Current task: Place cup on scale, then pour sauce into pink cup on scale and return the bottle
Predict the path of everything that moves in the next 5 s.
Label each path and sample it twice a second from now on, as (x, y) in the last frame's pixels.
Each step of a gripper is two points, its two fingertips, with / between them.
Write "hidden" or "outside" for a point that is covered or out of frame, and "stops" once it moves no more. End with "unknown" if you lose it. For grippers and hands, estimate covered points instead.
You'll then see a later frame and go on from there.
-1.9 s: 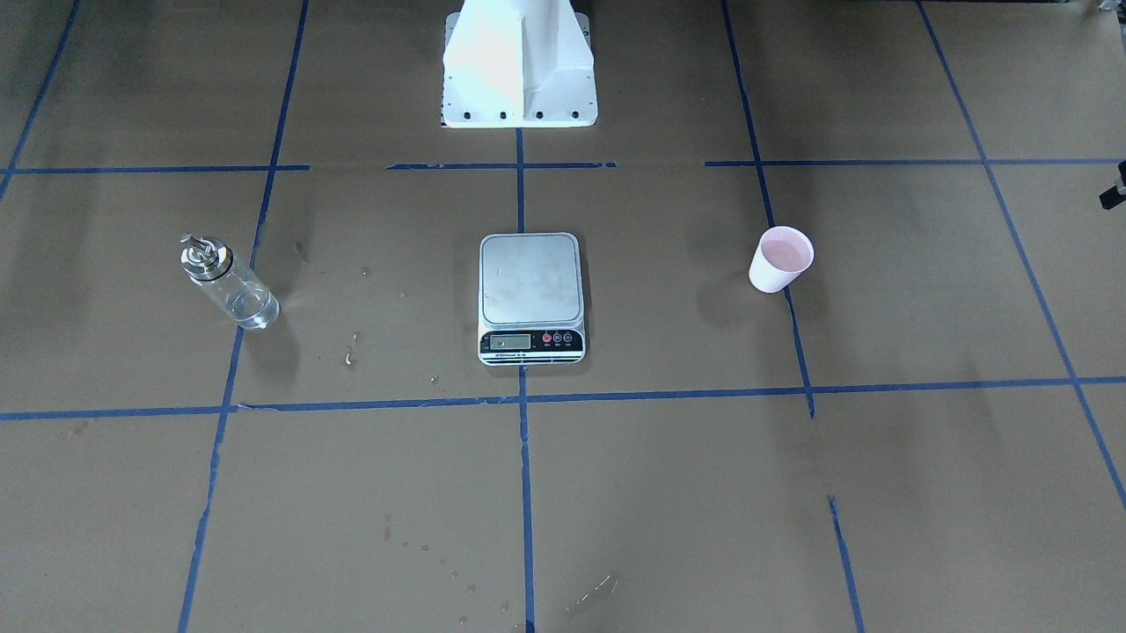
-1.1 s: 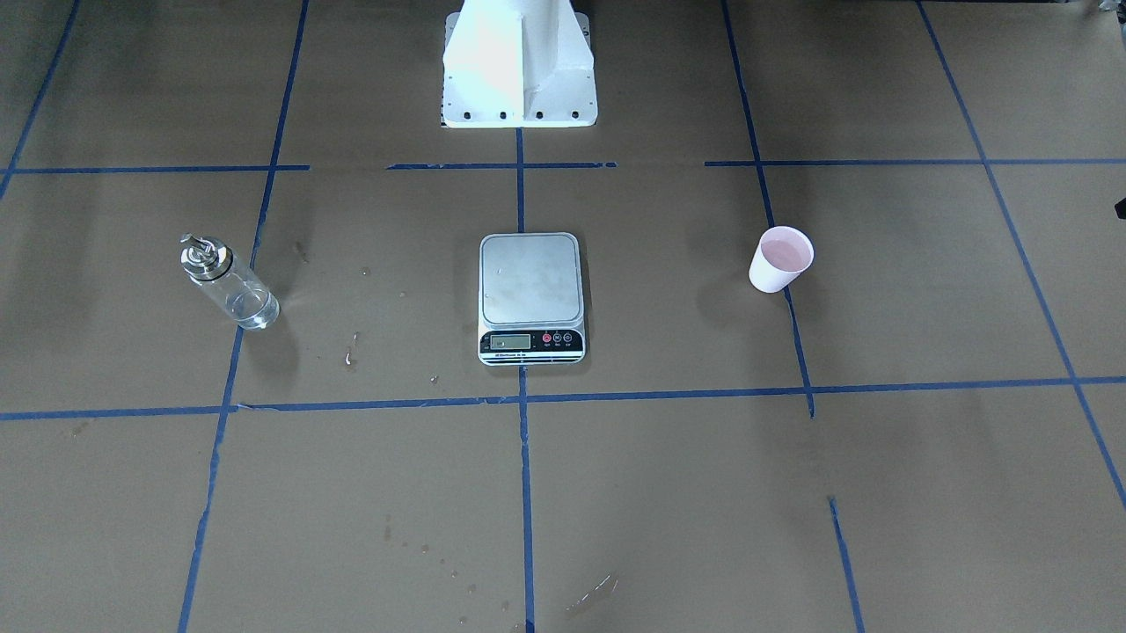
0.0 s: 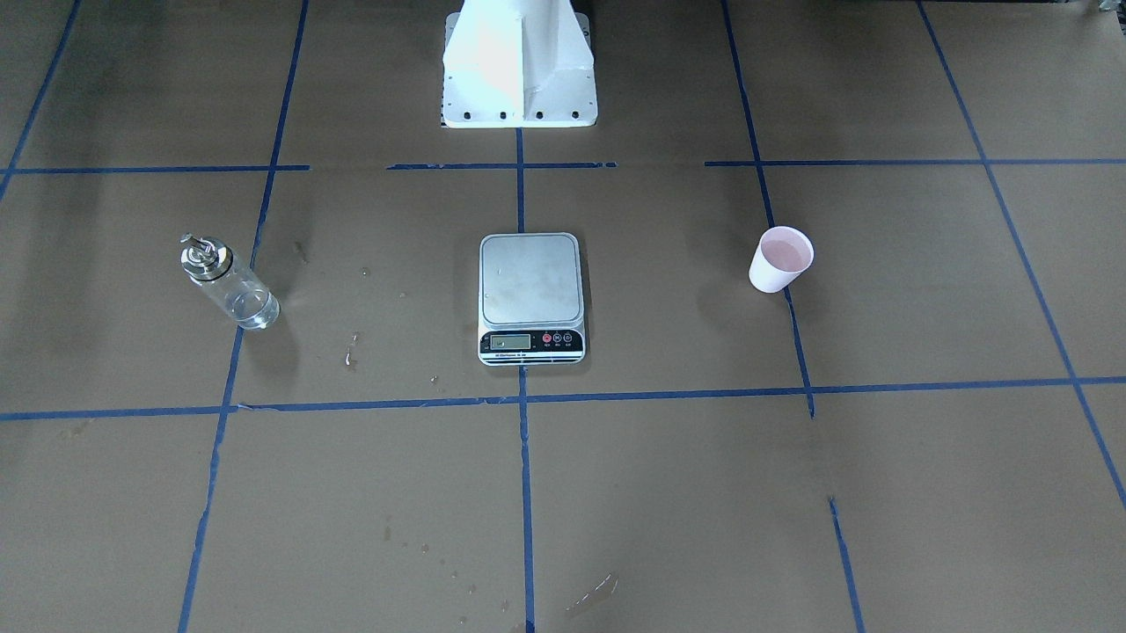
pink cup: (779, 258) (779, 258) (779, 258) (779, 258) (779, 258) (779, 258) (779, 258) (777, 257) (767, 255) (720, 250) (622, 246)
robot's left gripper: outside outside/(1111, 214) (1037, 257)/(963, 213) (926, 268)/(858, 244) (839, 248)/(805, 244) (837, 240)/(808, 239) (834, 239)/(808, 237) (814, 240)/(799, 239) (801, 242)/(799, 242) (750, 238)/(748, 238) (633, 234)/(632, 234)

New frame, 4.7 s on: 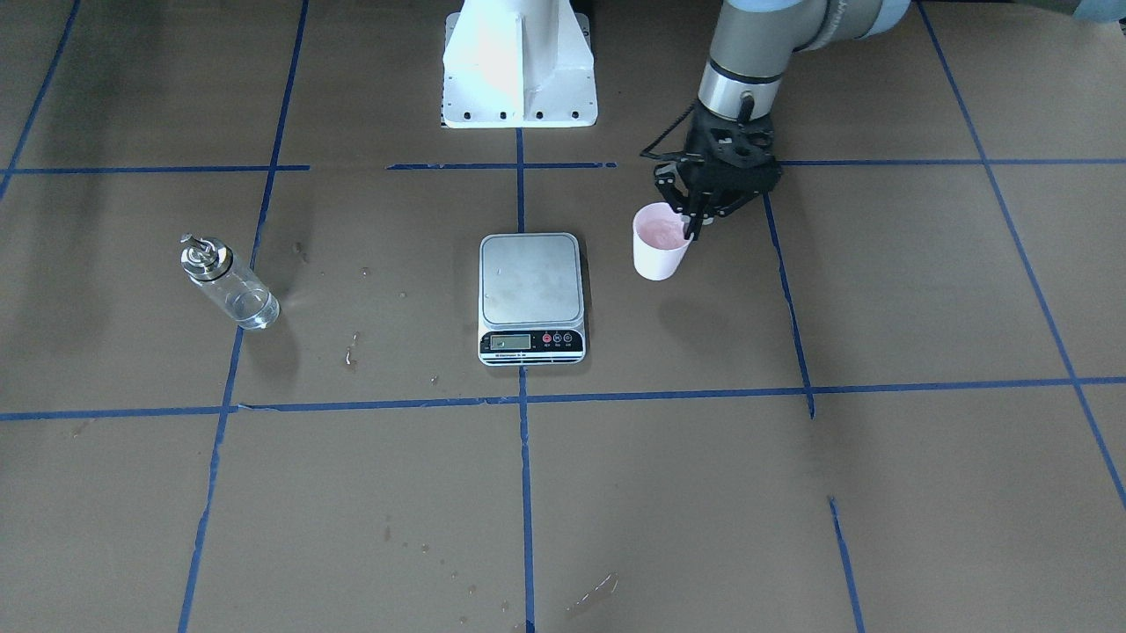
pink cup: (662, 239) (584, 253) (534, 261) stops
robot's left gripper: (690, 230)/(689, 230) (590, 252)/(588, 252) (560, 253)/(559, 253) (559, 250)/(557, 250) (581, 252)/(546, 247) (719, 257)/(650, 237) (1031, 273)/(939, 248) outside outside outside outside
robot's right gripper: outside outside outside outside outside outside (47, 196)/outside (217, 153)/(152, 163) (293, 167)/(230, 171) (301, 224)/(243, 230) (279, 247)/(217, 252)

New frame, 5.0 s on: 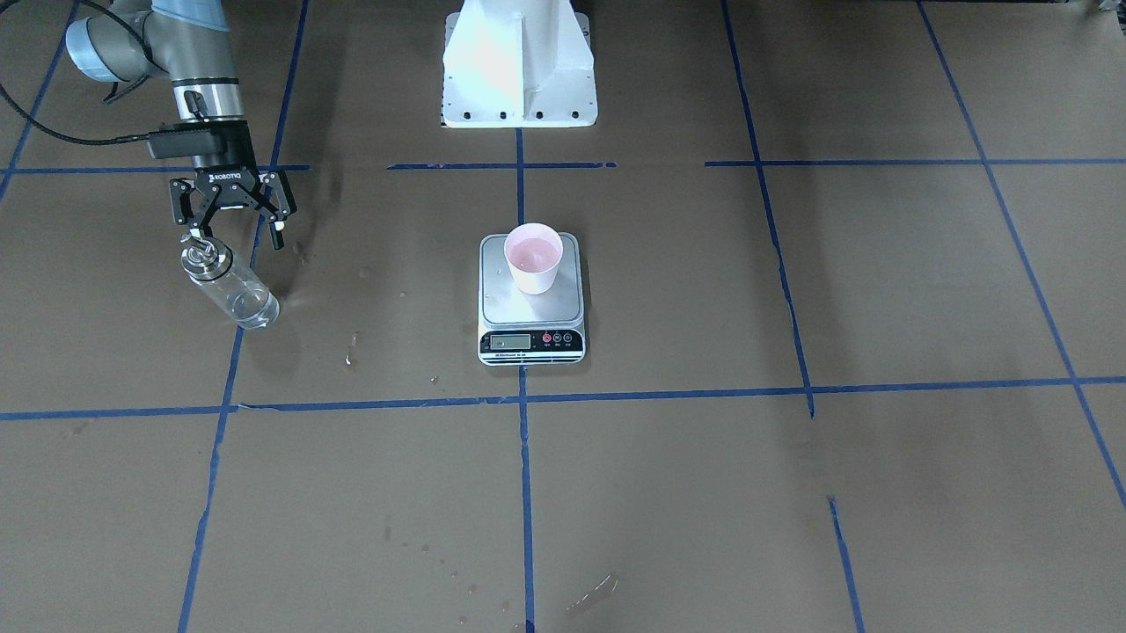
clear glass bottle with metal spout: (230, 285) (230, 285) (230, 285) (230, 285) (230, 285) (230, 284) (230, 282) (216, 286) (217, 294) (253, 302) (355, 294)
robot's right gripper: (279, 247)/(217, 252) (267, 254)/(201, 259) (268, 264)/(199, 268) (255, 275)/(184, 278) (257, 279)/(185, 282) (253, 285)/(194, 287) (252, 286)/(201, 289) (247, 282)/(190, 285) (227, 301)/(165, 308) (294, 310)/(237, 315) (399, 299)/(357, 293)

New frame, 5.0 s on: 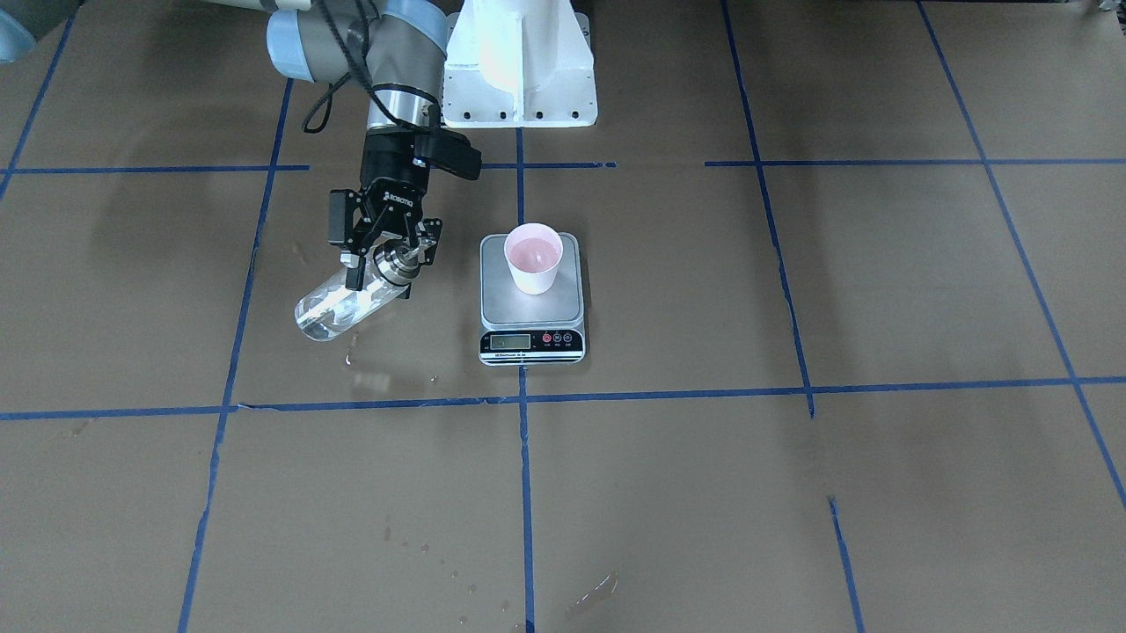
clear glass bottle with metal spout: (359, 294) (371, 281) (382, 268) (389, 253) (393, 237) (396, 229) (398, 223) stops
robot's right gripper: (400, 298)/(358, 292) (414, 290)/(391, 278) (425, 281)/(416, 265) (430, 270)/(433, 250) (429, 260)/(443, 238) (430, 253)/(451, 230) stops

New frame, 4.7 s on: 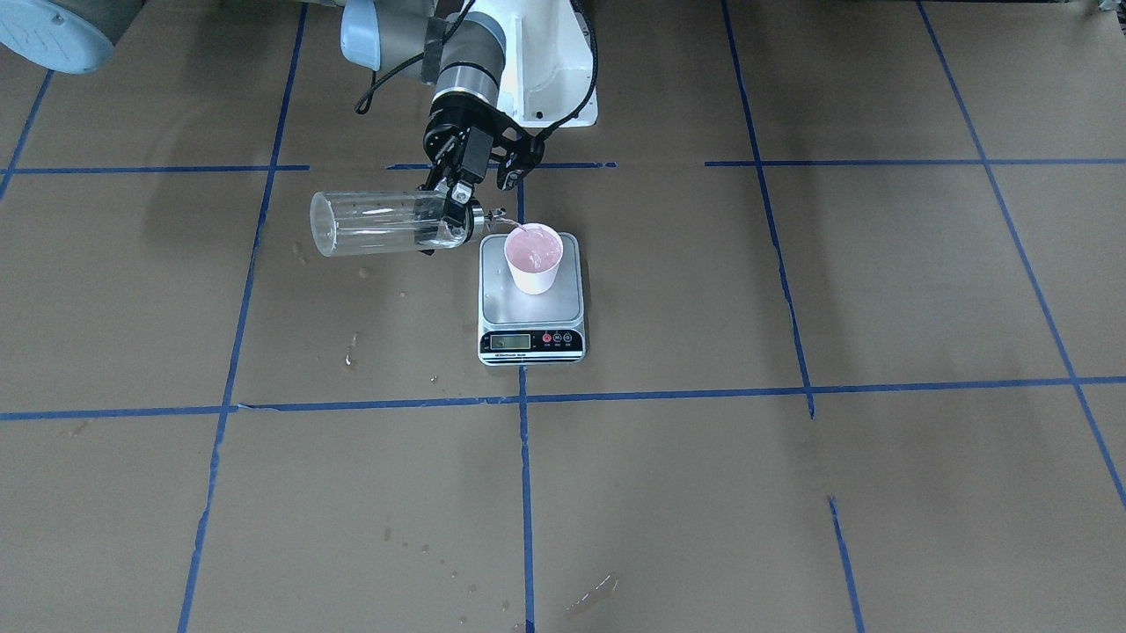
clear glass bottle with metal spout: (398, 222) (406, 220) (415, 218) (424, 216) (404, 223) (380, 231) (316, 247) (265, 261) (260, 264) stops
robot's right gripper: (427, 252)/(452, 228) (435, 254)/(449, 230) (459, 250)/(449, 230) (466, 217)/(421, 211) (464, 216)/(410, 222) (403, 234)/(350, 240) (318, 263)/(267, 264) (283, 267)/(232, 268) (272, 273)/(222, 273) stops

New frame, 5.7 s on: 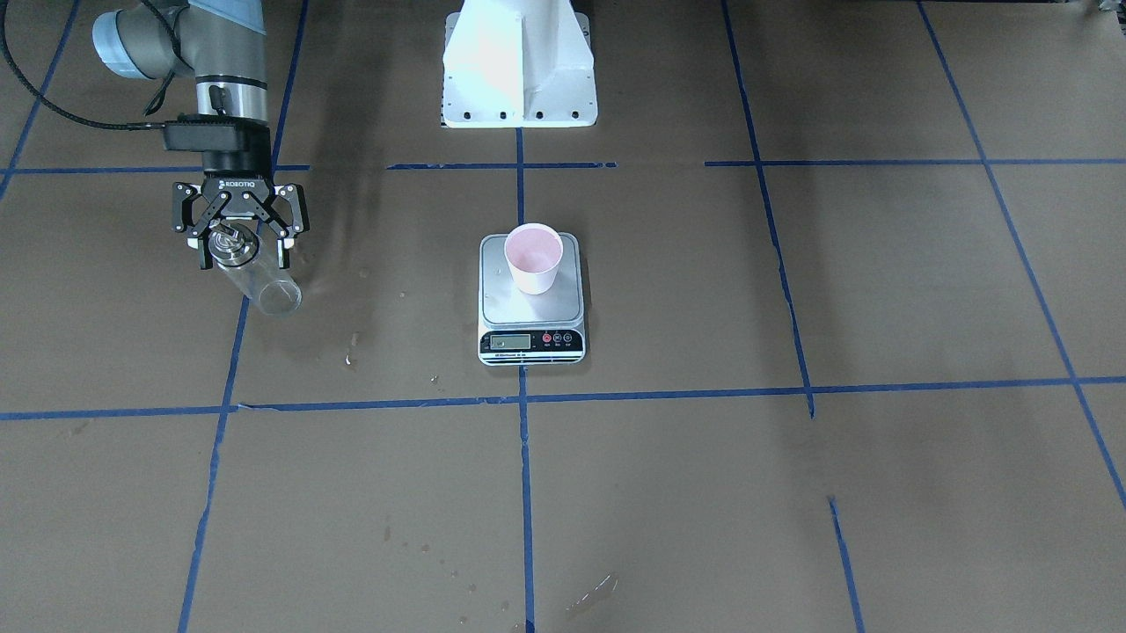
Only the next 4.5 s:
robot's right gripper: (282, 269)/(216, 270) (283, 268)/(212, 269) (282, 274)/(213, 273) (299, 265)/(233, 265) (316, 245)/(250, 248) (325, 219)/(261, 224) (309, 186)/(243, 193) (250, 200)/(182, 210) (117, 244)/(43, 261) outside

